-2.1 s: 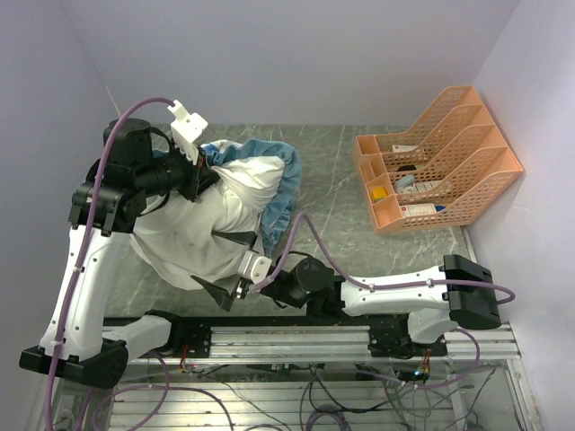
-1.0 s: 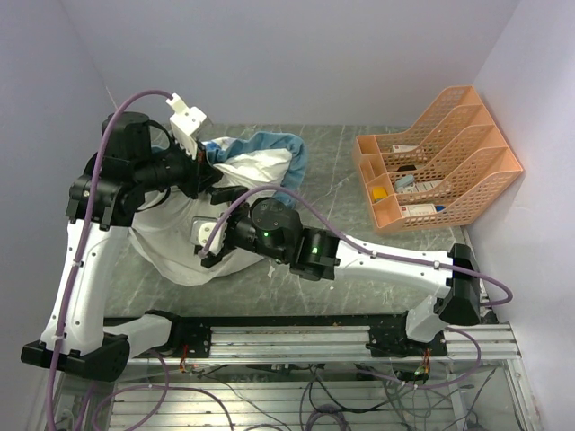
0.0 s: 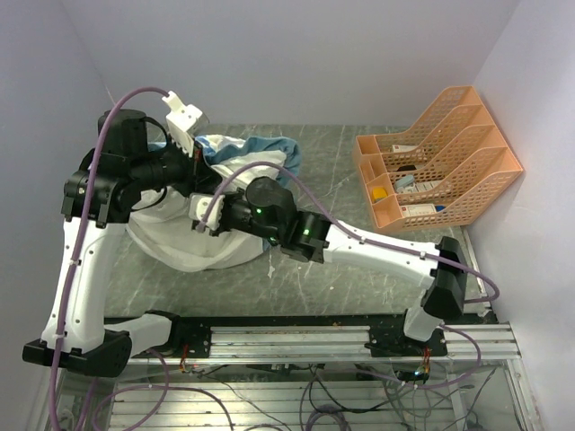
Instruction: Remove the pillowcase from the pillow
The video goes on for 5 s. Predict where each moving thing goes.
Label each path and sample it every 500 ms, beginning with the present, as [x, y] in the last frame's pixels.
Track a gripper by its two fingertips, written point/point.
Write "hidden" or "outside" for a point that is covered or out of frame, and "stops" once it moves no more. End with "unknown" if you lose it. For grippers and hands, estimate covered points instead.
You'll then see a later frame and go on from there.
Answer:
white pillow: [205, 198] [202, 207] [205, 217] [208, 228] [206, 238] [206, 240] [208, 239] stops
white pillowcase with blue ruffle: [208, 200] [204, 210] [206, 220] [208, 230] [208, 238] [209, 240] [210, 240] stops
robot's left gripper: [222, 177]/[222, 177] [217, 174]/[217, 174] [208, 186]/[208, 186] [212, 189]/[213, 190] [247, 197]/[252, 208] [259, 206]/[264, 212] [228, 186]/[231, 188] [234, 202]/[236, 204] [239, 200]/[240, 202] [243, 202]/[245, 206] [246, 216]/[247, 219]
robot's right gripper: [196, 199]/[197, 196] [192, 235]/[192, 232] [194, 259]/[195, 256] [233, 253]/[234, 250] [185, 272]/[186, 269] [164, 277]/[165, 274] [215, 277]/[216, 274] [239, 319]/[243, 275] [245, 283]/[265, 255] [236, 249]/[260, 229] [241, 222]/[265, 213]

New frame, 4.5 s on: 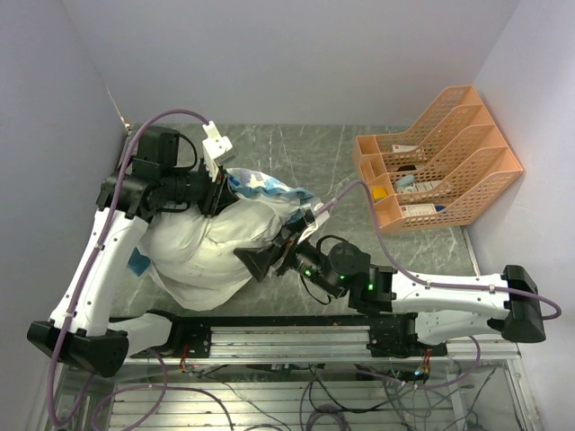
white pillow: [212, 237] [210, 237] [197, 234] [184, 222] [206, 210] [198, 218] [195, 220] [192, 220] [193, 223] [203, 238] [217, 217]
white pillowcase with blue ruffle: [214, 236] [212, 236] [195, 228] [177, 217] [197, 208] [183, 223] [178, 227] [174, 227] [174, 224] [181, 221] [186, 215]
robot's left gripper: [243, 203]/[245, 206] [245, 217]/[246, 219] [226, 193]/[237, 221] [188, 148]/[208, 190] [219, 208]/[226, 251] [210, 150]/[230, 190] [194, 130]/[221, 164] [213, 138]/[213, 138] [213, 125]/[213, 125] [188, 101]/[188, 101] [149, 123]/[177, 138]
robot's right gripper: [236, 247]/[261, 229] [239, 221]/[263, 212] [237, 212]/[238, 212] [205, 190]/[206, 189] [221, 150]/[223, 149] [192, 178]/[193, 176] [185, 188]/[187, 186] [184, 192]/[185, 191] [185, 195]/[186, 194] [217, 238]/[218, 236] [242, 199]/[244, 198]

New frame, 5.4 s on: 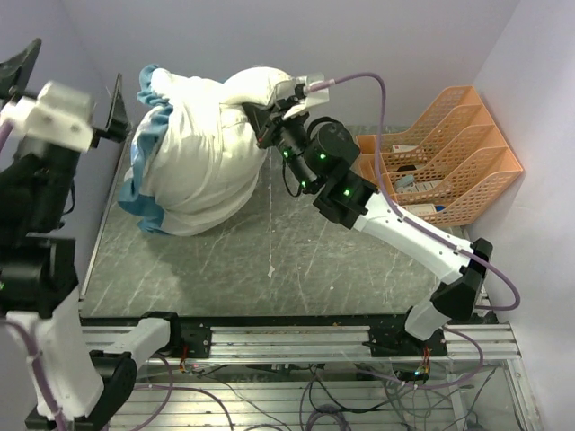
white pillow: [214, 147] [214, 145] [222, 148] [237, 150] [229, 151] [213, 151] [216, 149] [221, 141] [218, 150] [218, 160] [218, 163]
white pillowcase with blue ruffle: [183, 158] [186, 159] [197, 164] [195, 172] [195, 178] [196, 183] [205, 187] [200, 196] [204, 215] [205, 227] [207, 228]
robot's left gripper: [49, 39]/[122, 71] [153, 137]/[178, 163] [143, 157]/[147, 161] [122, 149]/[122, 149] [139, 148]/[172, 174] [191, 161]/[213, 200] [190, 161]/[190, 162] [188, 110]/[188, 111] [183, 109]/[184, 110] [182, 138]/[182, 139] [177, 146]/[178, 147]
robot's right gripper: [247, 100]/[250, 100] [247, 93]/[250, 92] [256, 104]/[258, 103] [290, 102]/[292, 102] [305, 104]/[307, 104] [233, 100]/[235, 99] [235, 101]/[247, 98] [293, 142]/[311, 122] [283, 166]/[298, 154] [271, 153]/[276, 140] [263, 150]/[264, 150]

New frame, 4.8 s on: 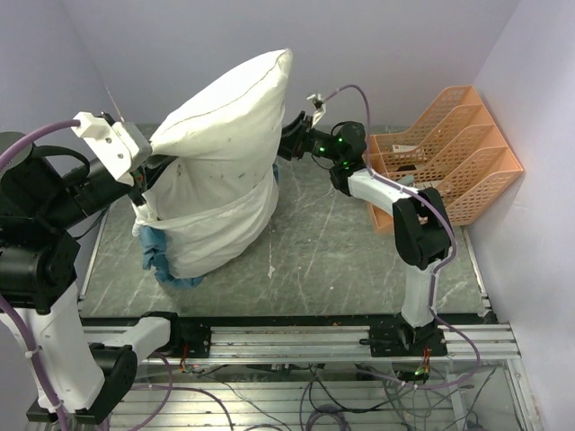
white pillow: [218, 163] [217, 163] [213, 158] [215, 161] [219, 171] [222, 181] [244, 166] [250, 168] [260, 161] [265, 156] [242, 151]
white pillowcase with blue ruffle: [206, 228] [208, 229] [203, 228] [204, 228] [209, 232] [214, 236] [224, 218] [226, 219] [226, 220] [225, 225] [218, 229]
robot's left gripper: [180, 146]/[181, 147] [166, 137]/[167, 138] [154, 124]/[155, 125] [169, 125]/[170, 126] [195, 132]/[196, 133] [197, 141]/[201, 148] [167, 172]/[194, 201] [180, 191]/[186, 198] [171, 216]/[171, 216] [146, 248]/[146, 248] [122, 148]/[150, 182]
robot's right gripper: [262, 144]/[263, 139] [277, 172]/[277, 171] [268, 202]/[268, 202] [283, 116]/[311, 94] [217, 140]/[233, 89] [210, 136]/[210, 133] [271, 102]/[273, 100] [275, 103]/[276, 101] [313, 87]/[314, 86] [344, 100]/[345, 100] [278, 72]/[279, 71]

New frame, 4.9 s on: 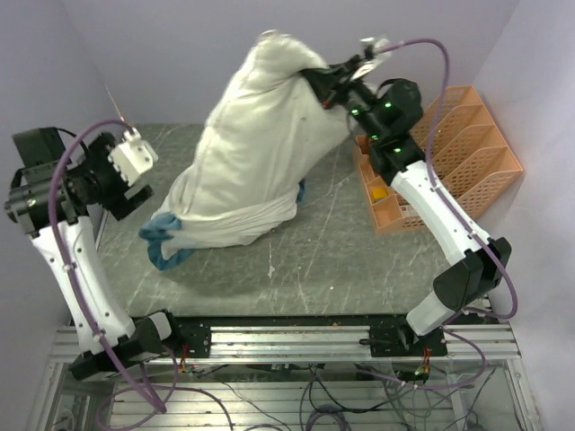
white pillow: [255, 146] [220, 163] [212, 164] [210, 153] [205, 147] [200, 143] [193, 131] [191, 118] [193, 130] [202, 158] [210, 189]
white pillowcase with blue ruffle: [221, 226] [212, 235] [209, 237] [207, 234] [205, 230] [202, 232] [198, 235] [197, 232] [188, 244] [186, 260] [187, 274]
robot's left gripper: [119, 163]/[143, 195] [153, 122]/[181, 152] [190, 143]/[190, 143] [162, 115]/[162, 115] [160, 120]/[160, 120] [159, 119]/[159, 119] [152, 98]/[152, 98] [140, 76]/[140, 76] [126, 48]/[126, 48] [175, 115]/[175, 115] [194, 147]/[194, 147]
robot's right gripper: [303, 67]/[304, 67] [207, 89]/[208, 87] [194, 122]/[203, 100] [300, 148]/[316, 139] [272, 190]/[279, 183] [255, 176]/[259, 173] [261, 180]/[262, 180] [267, 194]/[268, 194] [266, 197]/[274, 197] [284, 120]/[313, 95] [238, 126]/[251, 79]

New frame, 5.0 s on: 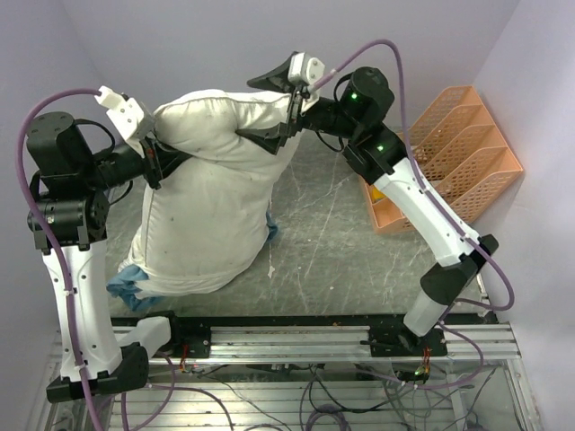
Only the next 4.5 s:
white pillow: [210, 191] [208, 199] [215, 185] [268, 132] [281, 125] [274, 146] [270, 150] [271, 149] [272, 149] [276, 146]
white pillowcase with blue ruffle: [187, 275] [187, 275] [191, 260] [220, 192] [240, 191] [238, 227] [234, 237] [238, 232] [240, 229] [242, 227]
robot's left gripper: [196, 149]/[196, 149] [197, 152]/[197, 152] [185, 130]/[201, 148] [165, 147]/[193, 174] [129, 168]/[155, 187] [163, 218]/[178, 240] [133, 190]/[152, 212] [163, 215]/[174, 241] [175, 210]/[184, 231] [177, 217]/[178, 221]
robot's right gripper: [235, 132]/[245, 85] [241, 177]/[231, 132] [216, 129]/[217, 127] [312, 66]/[314, 65] [312, 76]/[313, 73] [312, 91]/[313, 88] [316, 81]/[317, 78] [316, 81]/[317, 79] [316, 85]/[316, 83] [328, 81]/[329, 78]

